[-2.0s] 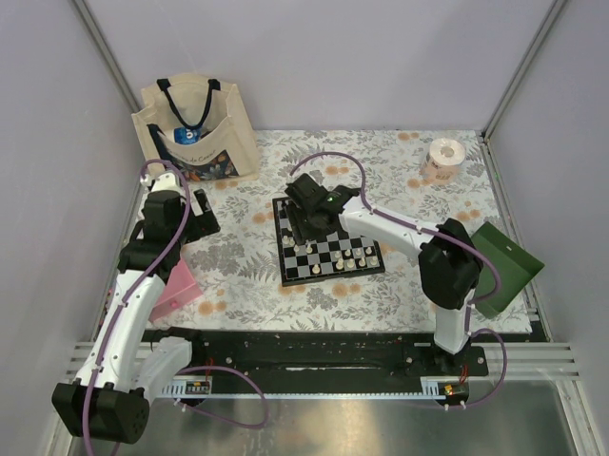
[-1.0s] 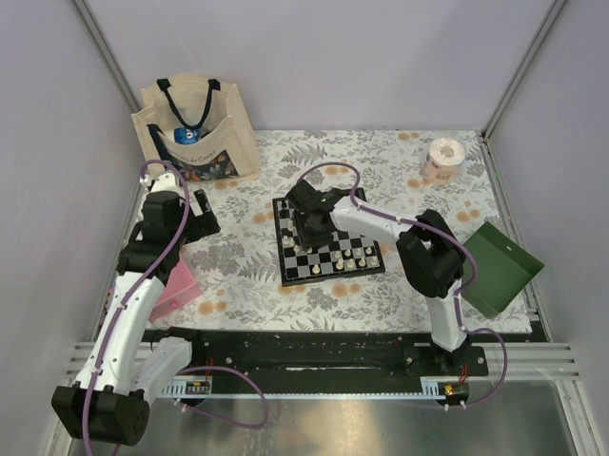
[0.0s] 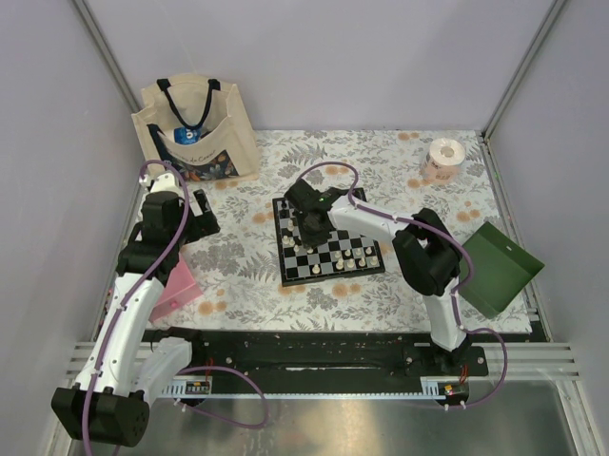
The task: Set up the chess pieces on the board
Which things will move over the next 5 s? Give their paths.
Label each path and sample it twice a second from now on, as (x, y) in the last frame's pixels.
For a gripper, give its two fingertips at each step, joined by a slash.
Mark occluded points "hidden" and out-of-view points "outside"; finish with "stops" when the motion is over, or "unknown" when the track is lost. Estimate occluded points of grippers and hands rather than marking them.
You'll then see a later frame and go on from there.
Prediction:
white chess knight: (309, 249) (313, 247) (312, 254) (309, 262) (305, 269) stops
robot's right gripper: (308, 247)/(312, 246) (313, 245)/(315, 245) (308, 254)/(310, 253) (305, 263)/(307, 262) (302, 268)/(305, 267) (302, 269)/(305, 268) (300, 269)/(308, 265) (292, 257)/(304, 251) (289, 246)/(300, 241) stops

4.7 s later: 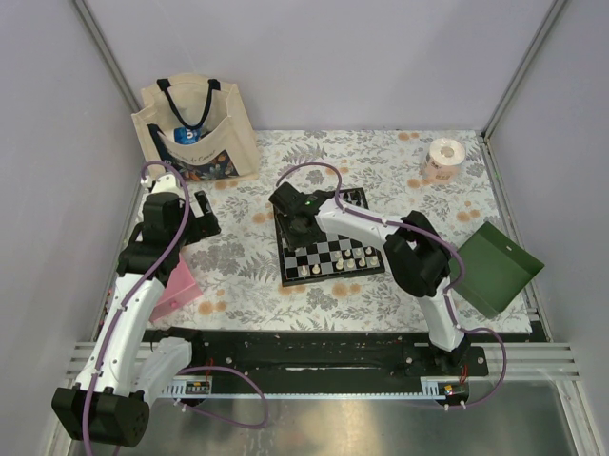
white chess pawn: (297, 248) (297, 248) (297, 248) (297, 248) (297, 248) (297, 248) (303, 248) (318, 252) (322, 254) stops
robot's right gripper: (293, 249)/(303, 245) (294, 248)/(302, 245) (295, 247)/(301, 245) (295, 248)/(300, 246) (295, 247)/(300, 245) (295, 245)/(298, 244) (302, 245)/(303, 245) (318, 250)/(319, 249) (323, 252)/(324, 252) stops

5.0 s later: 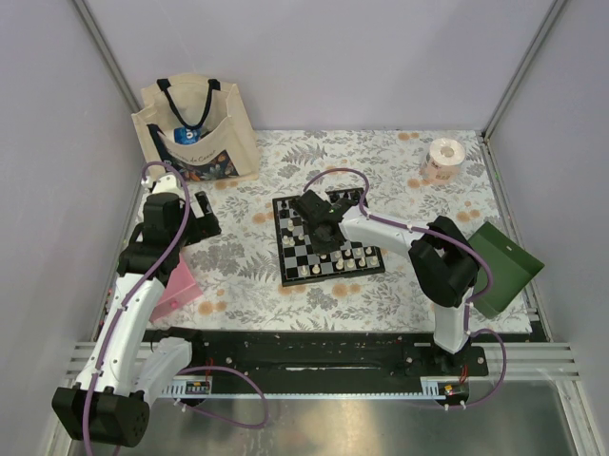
robot's right gripper: (323, 252)/(324, 251) (323, 252)/(325, 252) (323, 253)/(326, 252) (320, 253)/(329, 251) (309, 228)/(320, 226) (307, 224)/(318, 222) (306, 224)/(316, 222) (308, 224)/(316, 223) (307, 226)/(314, 224) (308, 225)/(312, 224) (313, 227)/(316, 226)

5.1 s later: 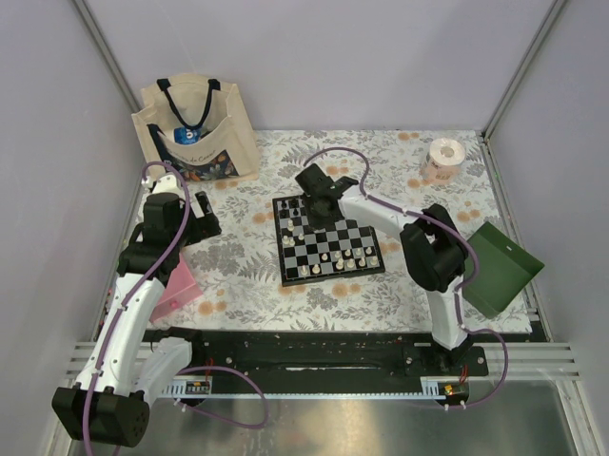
white chess pawn: (316, 229) (316, 246) (315, 250) (314, 255) stops
robot's right gripper: (315, 228)/(318, 227) (313, 244)/(317, 243) (310, 253)/(314, 252) (310, 255)/(314, 254) (311, 257)/(315, 256) (311, 257)/(315, 256) (311, 257)/(315, 256) (309, 258)/(316, 255) (302, 249)/(314, 244) (295, 228)/(308, 225) (297, 236)/(309, 232)

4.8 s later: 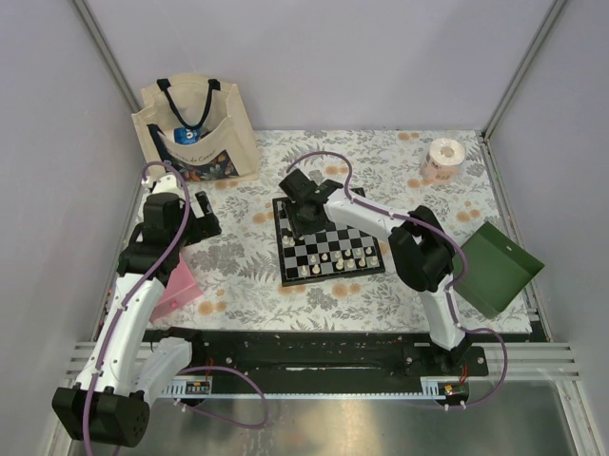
white chess pawn: (301, 237) (301, 237) (301, 237) (307, 240) (304, 248) (302, 254) (302, 256) stops
robot's right gripper: (298, 236)/(310, 232) (296, 235)/(306, 232) (300, 235)/(303, 234) (307, 238)/(308, 238) (303, 245)/(304, 245) (301, 252)/(302, 251) (302, 255)/(303, 254) (301, 257)/(303, 257) (300, 260)/(308, 256) (287, 241)/(296, 237) (289, 243)/(298, 239)

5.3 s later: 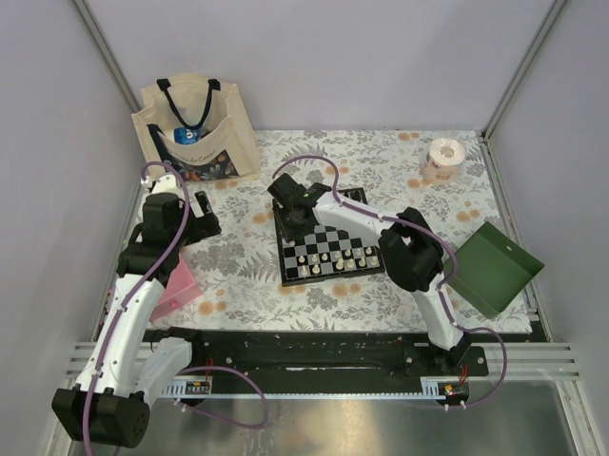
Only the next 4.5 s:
white chess pawn: (291, 241) (292, 243) (293, 245) (294, 248) (292, 254) (291, 258) stops
robot's right gripper: (289, 240)/(297, 237) (291, 240)/(294, 239) (295, 243)/(297, 243) (292, 248)/(294, 247) (291, 253)/(293, 252) (290, 258)/(292, 257) (289, 260)/(292, 258) (286, 258)/(294, 255) (276, 238)/(287, 233) (280, 240)/(292, 235)

